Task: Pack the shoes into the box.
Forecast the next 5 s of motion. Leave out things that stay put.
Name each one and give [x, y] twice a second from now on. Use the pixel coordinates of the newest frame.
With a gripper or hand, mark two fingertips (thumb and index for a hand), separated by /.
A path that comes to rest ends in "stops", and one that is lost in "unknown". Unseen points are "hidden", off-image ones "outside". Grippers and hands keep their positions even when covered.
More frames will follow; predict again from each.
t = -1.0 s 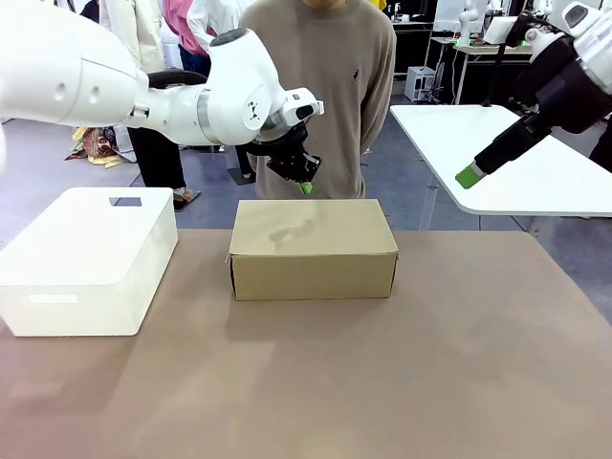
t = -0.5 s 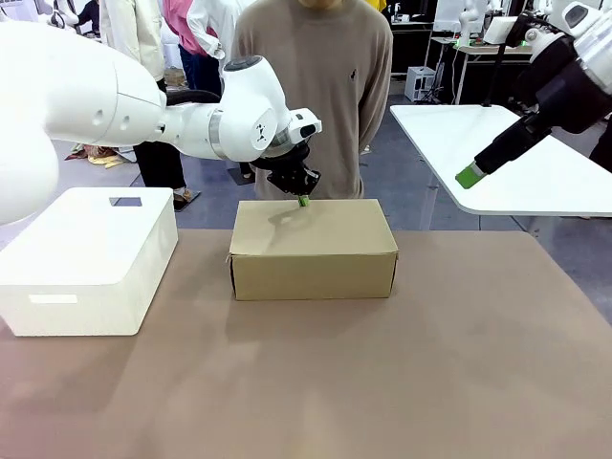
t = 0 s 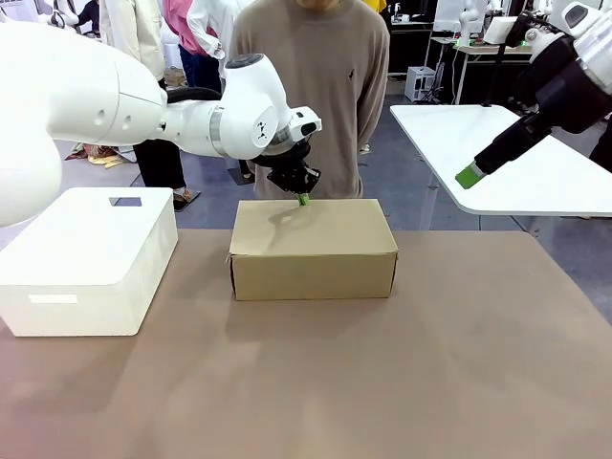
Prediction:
brown cardboard shoe box: [314, 250] [314, 250] [314, 250] [314, 250] [314, 250] [314, 250] [314, 250] [314, 250] [314, 250] [314, 250] [347, 242]
hand on the left: outside outside outside outside outside outside [266, 208]/[260, 220] [237, 193]/[241, 204] [233, 188]/[226, 220] [242, 201]/[230, 231] [268, 199]/[260, 229]
hand on the right: outside outside outside outside outside outside [383, 218]/[386, 229] [394, 205]/[396, 218] [387, 197]/[399, 224] [377, 200]/[391, 228] [396, 189]/[404, 211]
robot's left gripper: [305, 201]/[305, 201] [299, 177]/[298, 177] [297, 177]/[297, 177] [299, 176]/[299, 176] [296, 172]/[296, 172] [287, 161]/[286, 161] [265, 166]/[265, 166] [243, 174]/[241, 172] [249, 172]/[237, 159] [249, 175]/[229, 154] [254, 173]/[232, 154]

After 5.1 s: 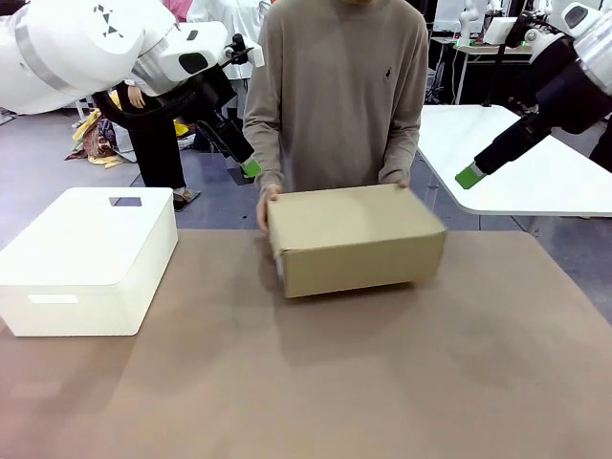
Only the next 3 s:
brown cardboard shoe box: [355, 240] [463, 183] [505, 162] [503, 167] stops
hand on the left: [274, 198]/[267, 228] [407, 162]/[420, 196] [481, 156]/[498, 181] [480, 161]/[501, 186] [414, 195]/[415, 208] [372, 227]/[363, 235] [375, 228]/[364, 235]
hand on the right: [401, 186]/[408, 207] [459, 131]/[455, 141] [463, 120]/[463, 133] [460, 127]/[460, 139] [425, 156]/[422, 165] [398, 196]/[404, 200] outside

